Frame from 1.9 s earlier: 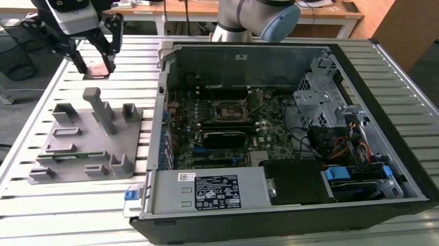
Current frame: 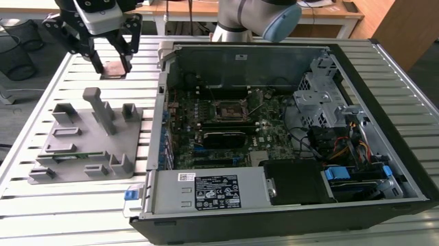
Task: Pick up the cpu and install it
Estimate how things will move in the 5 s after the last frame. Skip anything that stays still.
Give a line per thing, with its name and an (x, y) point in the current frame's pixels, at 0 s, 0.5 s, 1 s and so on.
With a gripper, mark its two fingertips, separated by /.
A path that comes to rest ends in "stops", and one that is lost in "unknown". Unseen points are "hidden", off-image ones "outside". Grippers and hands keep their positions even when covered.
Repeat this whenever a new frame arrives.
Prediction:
square silver CPU: (114, 70) (118, 70) (122, 70) (124, 70) (127, 70) (129, 70) (133, 70) (138, 70) (143, 70) (147, 70) (153, 70)
gripper: (129, 75)/(105, 75) (134, 75)/(110, 75) (137, 75)/(114, 75) (140, 75)/(117, 75) (142, 75)/(118, 75) (144, 75)/(121, 75) (147, 75)/(124, 75) (151, 75)/(128, 75) (156, 75)/(133, 75) (161, 75)/(138, 75) (166, 75)/(143, 75)

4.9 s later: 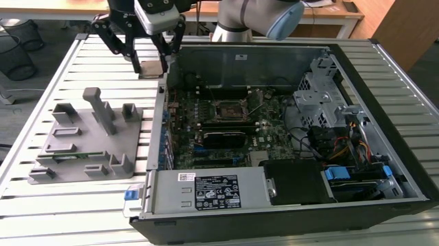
square silver CPU: (152, 70) (156, 70) (162, 70) (167, 70) (173, 70) (178, 70) (183, 70) (187, 70) (192, 70) (198, 70) (203, 70)
gripper: (165, 75)/(142, 75) (170, 75)/(148, 75) (175, 75)/(152, 75) (180, 75)/(157, 75) (186, 75)/(163, 75) (191, 75)/(168, 75) (195, 75)/(173, 75) (199, 75)/(177, 75) (204, 75)/(182, 75) (209, 75)/(187, 75) (214, 74)/(193, 75)

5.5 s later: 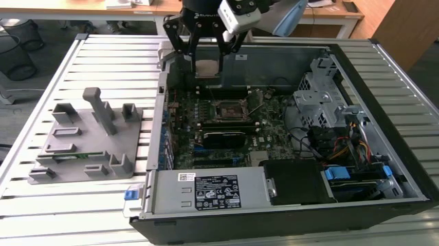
square silver CPU: (207, 69) (214, 69) (220, 69) (225, 69) (230, 70) (234, 70) stops
gripper: (219, 73)/(197, 74) (224, 73)/(203, 73) (232, 73)/(210, 74) (235, 74)/(214, 74) (240, 74)/(219, 75) (244, 75)/(223, 76) (246, 75)/(225, 76) stops

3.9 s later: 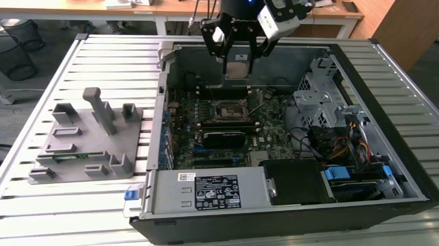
gripper: (247, 76)/(226, 76) (247, 77)/(226, 76) (247, 78)/(226, 75) (247, 79)/(226, 75) (247, 80)/(226, 75) (246, 81)/(227, 75) (246, 82)/(227, 75) stops

